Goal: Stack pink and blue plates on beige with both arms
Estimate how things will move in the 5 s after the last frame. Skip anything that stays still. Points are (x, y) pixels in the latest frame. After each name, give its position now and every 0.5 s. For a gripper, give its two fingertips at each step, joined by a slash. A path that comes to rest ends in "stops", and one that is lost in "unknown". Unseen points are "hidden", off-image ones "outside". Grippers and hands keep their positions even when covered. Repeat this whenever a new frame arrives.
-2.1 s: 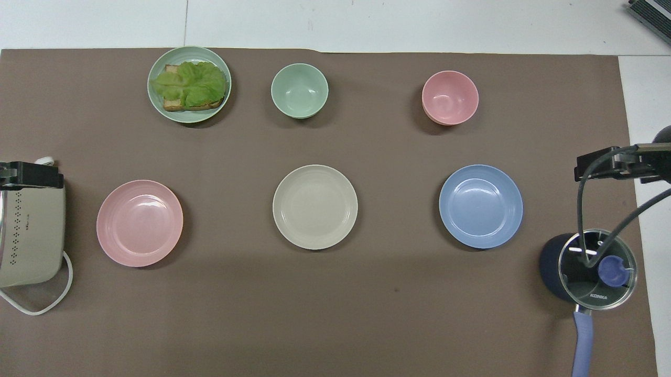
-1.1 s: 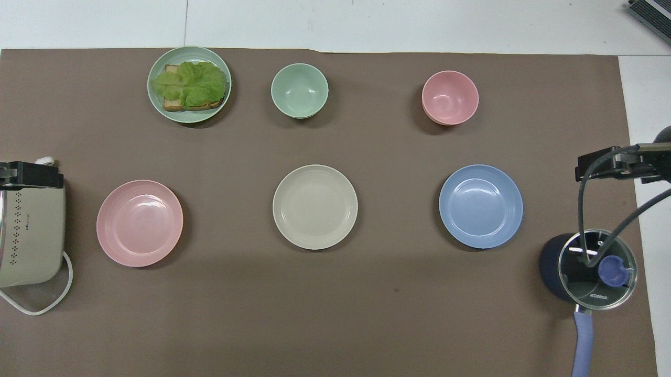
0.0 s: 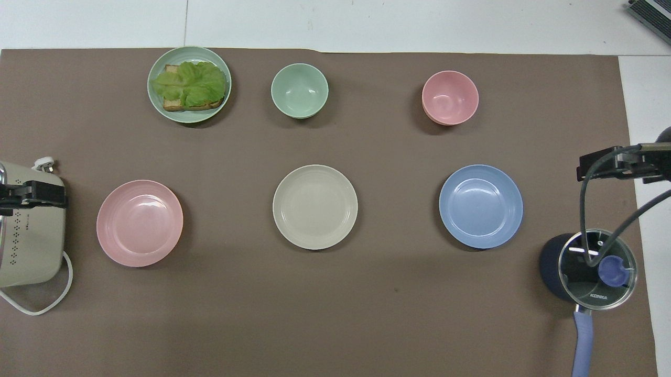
pink plate: (139, 223) (139, 223) (139, 223) (139, 223) (139, 223) (142, 222) (146, 220) (150, 214) (206, 207) (291, 201) (302, 195)
robot's left gripper: (60, 201)/(7, 209) (112, 208)/(70, 212) (118, 210)/(78, 214) (117, 215)/(78, 219) (108, 219)/(80, 221) (113, 220)/(94, 222) (104, 220)/(102, 221) (98, 214)/(95, 214) (157, 205)/(155, 205) (239, 201)/(237, 202) (256, 196)/(254, 196)

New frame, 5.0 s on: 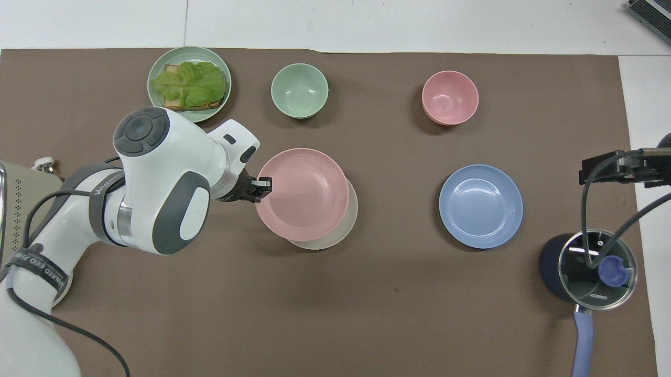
pink plate: (302, 195) (312, 197) (311, 202) stops
robot's left gripper: (256, 196)/(254, 196) (269, 198)/(267, 198) (269, 200)/(266, 200) (282, 199)/(256, 201) (230, 181)/(191, 183) (146, 170)/(102, 170) (94, 155)/(44, 155) (71, 157)/(14, 158) stops
robot's right gripper: (646, 180)/(584, 177) (645, 183)/(584, 181) (645, 184)/(584, 181) (645, 184)/(584, 181) (645, 184)/(584, 182) (645, 184)/(584, 181) (648, 173)/(587, 170) (606, 157)/(553, 155) (566, 165)/(523, 164) (540, 182)/(502, 182) (536, 193)/(501, 196)

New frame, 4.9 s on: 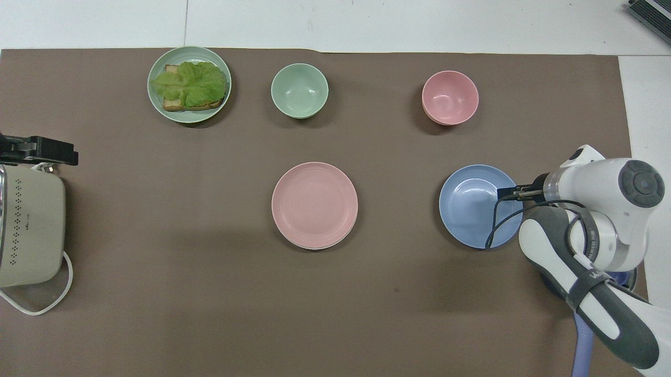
blue plate: (481, 206) (481, 206) (480, 206) (473, 202) (454, 195) (407, 193) (355, 200) (334, 206) (325, 207) (320, 206) (317, 206)
robot's right gripper: (537, 191)/(502, 194) (530, 196)/(500, 199) (514, 199)/(506, 199) (513, 196)/(508, 196) (496, 189)/(494, 189) (445, 188)/(442, 188) (399, 199)/(396, 199) (373, 205)/(371, 205) (366, 206)/(364, 206) (362, 204)/(360, 203) (359, 204)/(356, 204)

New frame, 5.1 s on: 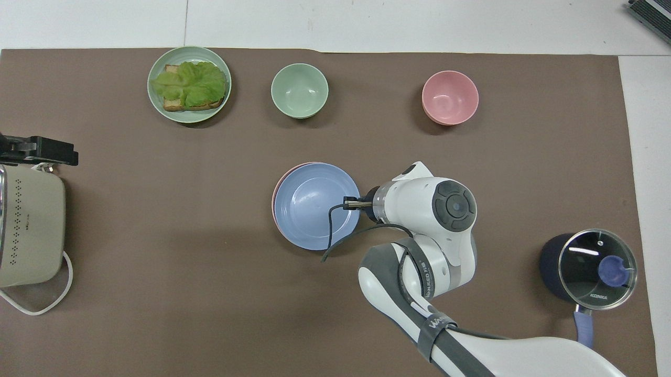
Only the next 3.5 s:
robot's right gripper: (359, 204)/(356, 204) (368, 202)/(345, 201) (393, 193)/(356, 187) (494, 181)/(453, 169) (579, 194)/(528, 181) (619, 189)/(561, 177) (617, 178)/(558, 170) (617, 175)/(559, 169)

